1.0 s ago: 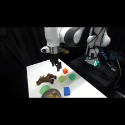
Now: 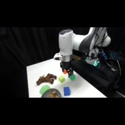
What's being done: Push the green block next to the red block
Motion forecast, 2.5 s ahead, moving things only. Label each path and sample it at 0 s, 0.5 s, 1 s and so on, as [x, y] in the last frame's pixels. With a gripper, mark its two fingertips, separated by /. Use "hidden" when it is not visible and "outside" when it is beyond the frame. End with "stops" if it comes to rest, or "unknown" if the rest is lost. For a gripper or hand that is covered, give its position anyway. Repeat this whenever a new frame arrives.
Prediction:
green cube: [72, 77] [72, 77] [72, 77] [72, 77] [70, 75] [65, 72]
red-orange cube: [65, 71] [65, 71] [65, 71] [65, 71] [65, 71] [63, 69]
black robot gripper: [63, 72]/[69, 77] [72, 75]/[78, 81] [74, 77]/[81, 83] [76, 80]/[82, 85] [72, 78]/[77, 83] [67, 72]/[70, 77]

